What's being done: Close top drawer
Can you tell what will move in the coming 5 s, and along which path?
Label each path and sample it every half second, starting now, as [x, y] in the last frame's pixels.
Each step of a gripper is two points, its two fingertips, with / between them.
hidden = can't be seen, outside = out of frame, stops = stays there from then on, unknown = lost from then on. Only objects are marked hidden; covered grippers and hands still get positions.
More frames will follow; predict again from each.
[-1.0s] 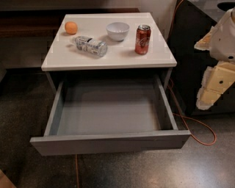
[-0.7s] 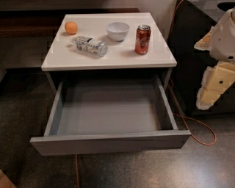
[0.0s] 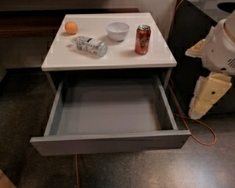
grey drawer: [110, 114] [110, 114] [110, 114] [110, 114] [110, 114] [110, 114] [110, 114] [110, 113] [110, 112] [110, 108] [110, 104]
robot gripper: [186, 54]/[193, 117] [164, 73]/[174, 134] [142, 93]/[155, 151] [123, 107]/[129, 162] [119, 114]/[124, 160] [111, 126]/[113, 155] [103, 138]/[102, 149] [98, 144]/[97, 151] [94, 144]/[93, 151] [93, 140]/[92, 145] [96, 133]/[95, 138]

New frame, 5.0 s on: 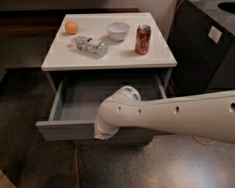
grey drawer: [110, 104] [110, 98] [109, 93] [109, 91] [109, 90] [109, 88] [109, 86] [109, 83] [109, 82] stops
robot gripper: [96, 133]/[95, 138] [99, 123]/[98, 127] [99, 113]/[98, 117] [99, 112]/[98, 116] [100, 109]/[99, 113] [101, 104]/[100, 108] [101, 100]/[100, 104] [100, 97]/[99, 101] [99, 94]/[98, 98] [97, 93]/[97, 97] [96, 95]/[95, 99]

